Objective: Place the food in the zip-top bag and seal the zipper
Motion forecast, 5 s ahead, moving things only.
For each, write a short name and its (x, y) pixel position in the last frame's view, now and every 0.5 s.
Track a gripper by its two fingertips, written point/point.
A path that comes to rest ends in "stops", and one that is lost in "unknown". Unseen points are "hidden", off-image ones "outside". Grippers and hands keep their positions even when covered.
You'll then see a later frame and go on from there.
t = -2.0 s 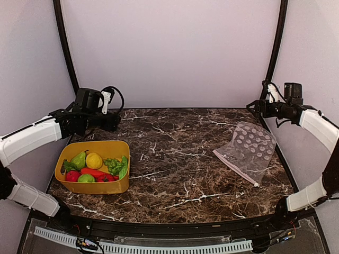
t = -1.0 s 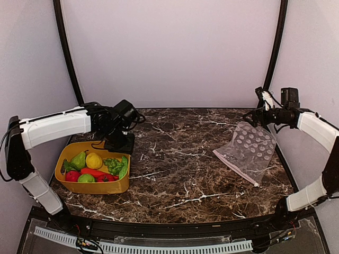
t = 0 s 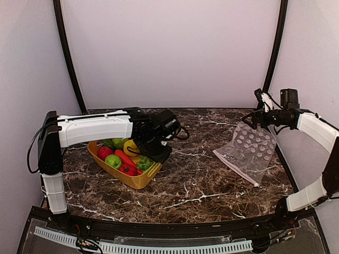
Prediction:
yellow basket of toy produce: (126, 160) (134, 157) (134, 157) (134, 157) (134, 157) (134, 157) (134, 157) (134, 157) (133, 156) (140, 149) (140, 149)
yellow lemon: (132, 148) hidden (145, 152) (145, 152) (145, 152) (145, 152) (145, 152) (144, 153) (144, 153) (155, 148) (155, 148)
robot's left gripper: (161, 159)/(161, 160) (146, 166)/(152, 174) (130, 136)/(146, 144) (132, 133)/(149, 139) (132, 131)/(149, 138) (122, 125)/(146, 132) (97, 128)/(118, 130) (98, 156)/(110, 154) (107, 152)/(107, 152) (114, 143)/(121, 142) (101, 135)/(122, 133)
robot's right gripper: (243, 119)/(255, 114) (240, 118)/(252, 113) (254, 21)/(254, 26) (260, 11)/(250, 24) (264, 12)/(253, 27) (250, 39)/(242, 49) (230, 95)/(239, 90) (239, 116)/(247, 109) (237, 149)/(241, 141) (235, 170)/(238, 161) (237, 171)/(240, 164)

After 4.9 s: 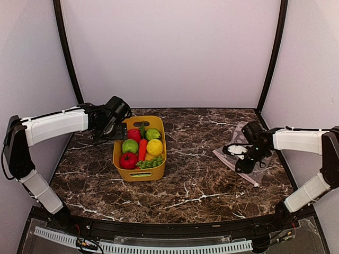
clear dotted zip-top bag: (248, 151) (249, 144) (240, 132) (223, 120) (208, 110) (207, 110) (203, 111) (200, 112) (199, 113) (211, 104) (235, 88)
robot's left gripper: (102, 136)/(122, 134) (100, 126)/(122, 125) (106, 104)/(128, 104) (152, 84)/(170, 82) (186, 105)/(202, 105) (196, 106)/(209, 102) (195, 113)/(205, 109) (195, 112)/(198, 110) (197, 112)/(197, 112) (195, 113)/(207, 109) (169, 116)/(186, 119)
robot's right gripper: (237, 171)/(240, 164) (243, 159)/(243, 158) (240, 121)/(240, 121) (223, 106)/(223, 105) (220, 107)/(220, 107) (215, 108)/(215, 108) (209, 110)/(209, 109) (206, 109)/(206, 109) (203, 109)/(209, 103) (216, 100)/(217, 100) (255, 79)/(255, 79)

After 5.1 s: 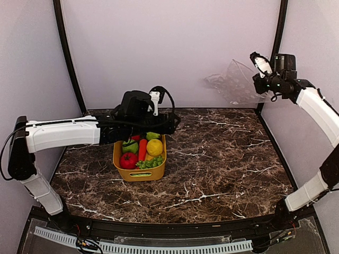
yellow lemon: (155, 148) (155, 148) (155, 148) (155, 148) (155, 148) (155, 146) (151, 134) (173, 127) (198, 121) (206, 116) (203, 121)
clear dotted zip-top bag: (238, 86) (223, 114) (218, 122) (215, 122) (214, 123) (213, 123) (224, 103) (218, 111) (209, 124) (207, 127) (206, 125)
robot's left gripper: (162, 117)/(179, 120) (138, 131)/(155, 133) (143, 142)/(160, 144) (144, 140)/(160, 142) (147, 143)/(163, 145) (150, 143)/(162, 144) (144, 130)/(157, 130) (164, 112)/(175, 112) (192, 117)/(202, 115) (200, 114)/(208, 111) (197, 122)/(205, 118)
robot's right gripper: (252, 79)/(253, 79) (221, 123)/(221, 123) (217, 124)/(218, 123) (216, 124)/(217, 124) (216, 126)/(216, 125) (217, 125)/(217, 125) (236, 99)/(236, 98) (215, 120)/(216, 120) (207, 124)/(208, 123) stops

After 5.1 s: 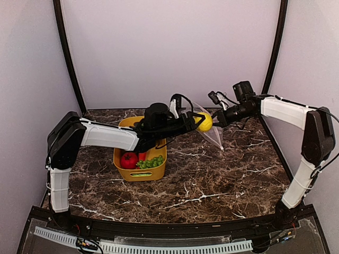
yellow lemon: (203, 122) (197, 126) (196, 124) (193, 137) (176, 173) (172, 195) (170, 214) (166, 214) (170, 207) (181, 191) (202, 141)
clear dotted zip-top bag: (206, 125) (209, 127) (215, 129) (215, 124) (214, 127) (215, 128) (216, 128) (216, 128) (216, 128) stops
robot's left gripper: (196, 122)/(204, 118) (189, 128)/(198, 123) (188, 122)/(199, 115) (187, 118)/(200, 109) (183, 122)/(198, 118) (190, 163)/(202, 179) (167, 192)/(175, 212) (165, 202)/(171, 221) (164, 206)/(169, 223) (176, 189)/(181, 207) (197, 117)/(213, 125)
robot's right gripper: (207, 123)/(207, 123) (206, 121)/(206, 121) (202, 120)/(202, 120) (207, 115)/(207, 115) (209, 119)/(210, 119) (214, 129)/(214, 129) (214, 130)/(214, 130) (213, 131)/(214, 131) (213, 131)/(214, 131) (215, 127)/(215, 127) (215, 123)/(216, 123)

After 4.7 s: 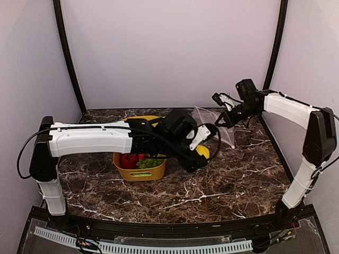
yellow lemon: (200, 154) (203, 129) (203, 119) hidden (202, 126) (202, 128) (196, 137) (170, 183) (154, 198) hidden hidden
clear dotted zip-top bag: (216, 125) (215, 125) (218, 128) (225, 138) (222, 137) (220, 132) (218, 126) (220, 128) stops
robot's left gripper: (195, 149)/(206, 164) (198, 112)/(214, 114) (196, 118)/(210, 117) (196, 121)/(209, 119) (197, 121)/(214, 118) (199, 122)/(210, 116) (198, 106)/(204, 100) (191, 111)/(207, 111) (178, 168)/(190, 190) (143, 188)/(158, 209) (141, 189)/(156, 200)
robot's right gripper: (216, 124)/(216, 124) (215, 123)/(215, 122) (213, 118)/(214, 118) (208, 120)/(208, 120) (209, 119)/(209, 119) (210, 119)/(210, 118) (209, 118)/(209, 118) (213, 125)/(214, 125) (220, 122)/(220, 122) (220, 124)/(220, 124) (219, 125)/(220, 125)

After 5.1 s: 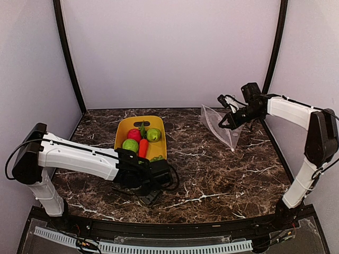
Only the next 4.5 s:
yellow lemon: hidden (190, 169) (206, 119) (209, 116) (208, 121) (211, 120) (227, 135) (233, 141) stops
robot's left gripper: (142, 189)/(156, 199) (181, 162)/(194, 173) (198, 118)/(212, 122) (200, 117)/(213, 117) (199, 121)/(212, 121) (203, 120)/(217, 121) (199, 116)/(217, 118) (191, 114)/(201, 111) (198, 126)/(203, 123) (204, 122)/(204, 122)
robot's right gripper: (220, 125)/(220, 125) (221, 124)/(221, 123) (217, 124)/(217, 124) (217, 123)/(218, 123) (216, 118)/(216, 118) (212, 114)/(212, 114) (216, 113)/(217, 113) (216, 117)/(216, 117) (211, 119)/(212, 119) (215, 116)/(215, 116)

